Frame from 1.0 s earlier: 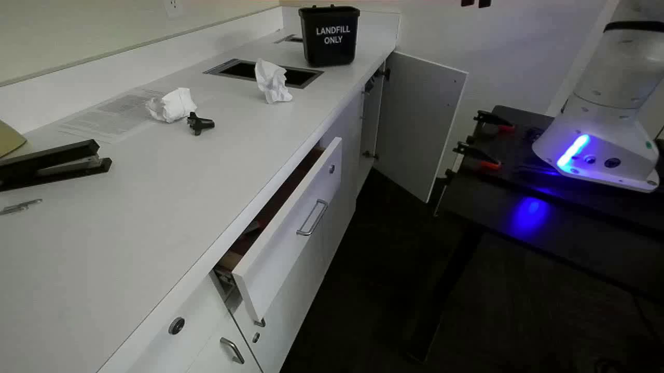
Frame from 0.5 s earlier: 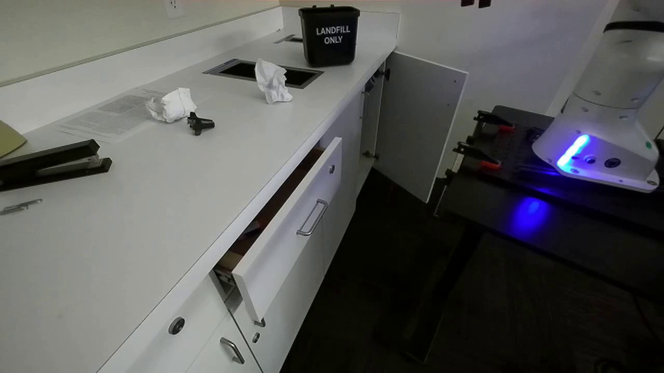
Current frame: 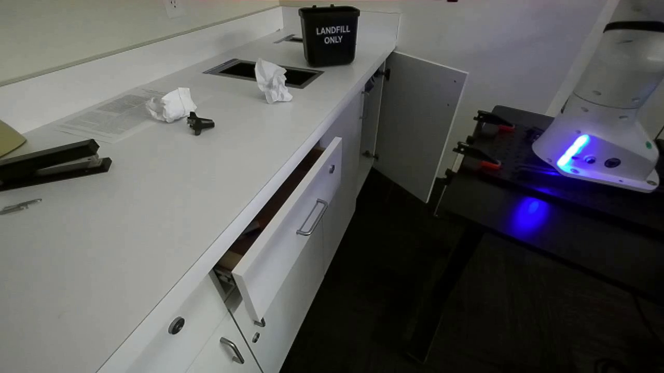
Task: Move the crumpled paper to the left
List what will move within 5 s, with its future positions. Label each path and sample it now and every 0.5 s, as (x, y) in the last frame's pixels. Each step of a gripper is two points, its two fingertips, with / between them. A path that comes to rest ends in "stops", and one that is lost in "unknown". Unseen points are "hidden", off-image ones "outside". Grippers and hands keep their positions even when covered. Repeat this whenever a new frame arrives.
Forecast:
crumpled white paper: (273, 81) (273, 81) (273, 81) (273, 81) (273, 81) (273, 81) (273, 81) (269, 79) (250, 69) (231, 61) (210, 89)
gripper: (448, 2)/outside (374, 2)/(365, 3) (354, 18)/(344, 20) (332, 24)/(316, 24) (302, 50)/(291, 57) (283, 52)/(282, 66) (265, 64)/(266, 75) (263, 76)/(263, 79) (257, 75)/(257, 75) (218, 50)/(218, 50) (199, 86)/(199, 86)

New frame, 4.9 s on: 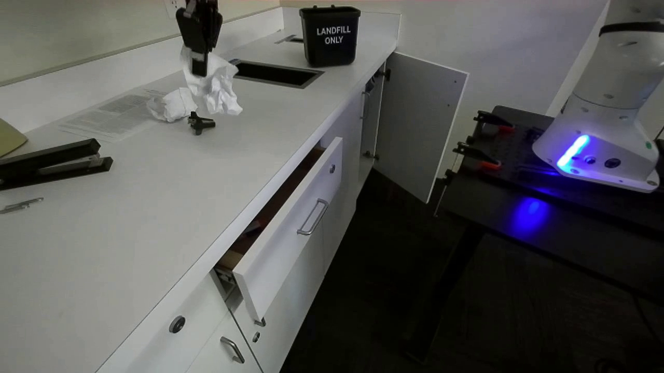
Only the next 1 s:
crumpled white paper: (211, 82) (206, 136) (205, 149)
gripper: (199, 76)/(199, 76) (194, 132)/(194, 132) (194, 137)/(185, 143)

